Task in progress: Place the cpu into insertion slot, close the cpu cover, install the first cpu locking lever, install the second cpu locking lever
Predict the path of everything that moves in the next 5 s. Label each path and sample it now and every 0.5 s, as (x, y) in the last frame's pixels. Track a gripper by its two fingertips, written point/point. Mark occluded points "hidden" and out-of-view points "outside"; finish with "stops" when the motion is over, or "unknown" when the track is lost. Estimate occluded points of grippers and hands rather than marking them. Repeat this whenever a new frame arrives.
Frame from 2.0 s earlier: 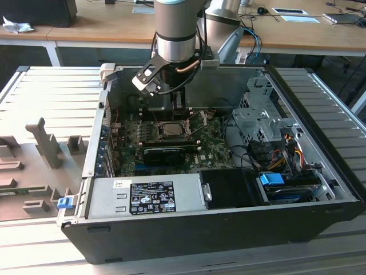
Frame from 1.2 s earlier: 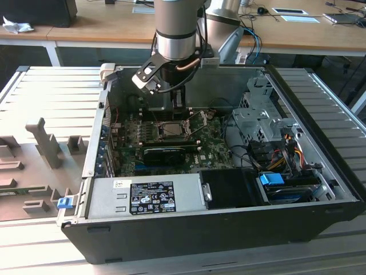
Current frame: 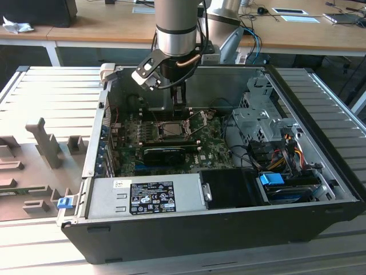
gripper: (178, 117)/(178, 115) (180, 116)/(180, 115) (181, 116)/(181, 115) (181, 116)/(181, 115) (181, 116)/(181, 115) (181, 116)/(181, 115) (181, 116)/(181, 115) (182, 115)/(182, 114) (183, 115)/(183, 113) (187, 115)/(187, 113) (189, 115)/(189, 113)

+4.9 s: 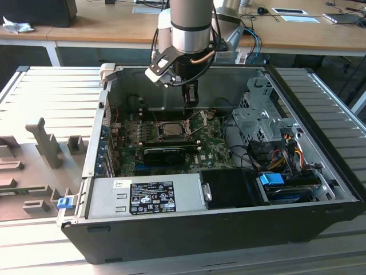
gripper: (189, 115)/(188, 113) (193, 115)/(192, 114) (197, 116)/(196, 114) (202, 117)/(202, 115) (208, 117)/(208, 115) (212, 117)/(212, 115) (213, 119)/(213, 118) (209, 119)/(209, 118) (206, 119)/(206, 118) (201, 119)/(200, 118) (198, 119)/(198, 118)

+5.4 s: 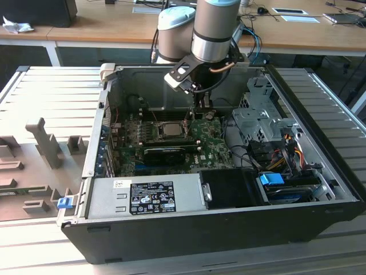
metal CPU socket cover: (189, 121) (188, 120) (187, 120) (187, 120) (184, 122) (175, 128) stops
gripper: (198, 119)/(197, 118) (197, 119)/(196, 118) (196, 119)/(195, 118) (194, 119)/(194, 118) (193, 120)/(192, 118) (191, 120)/(190, 118) (189, 120)/(188, 119) (184, 121)/(183, 120) (182, 121)/(182, 120) (180, 121)/(180, 120) (179, 121)/(178, 120)

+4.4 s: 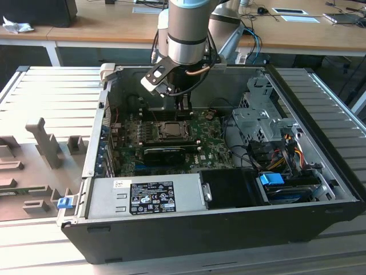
gripper: (181, 121)/(180, 120) (179, 121)/(179, 120) (178, 121)/(177, 120) (176, 121)/(176, 120) (176, 122)/(175, 120) (175, 122)/(175, 120) (175, 122)/(175, 120) (174, 122)/(174, 120) (172, 122)/(172, 120) stops

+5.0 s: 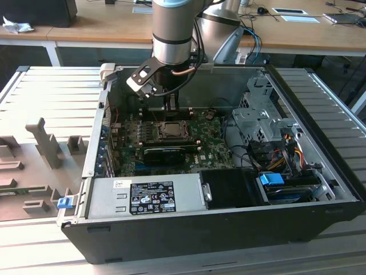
gripper: (170, 122)/(169, 120) (169, 121)/(169, 120) (170, 120)/(169, 118) (170, 118)/(169, 116) (170, 115)/(170, 114) (170, 111)/(170, 110) stops

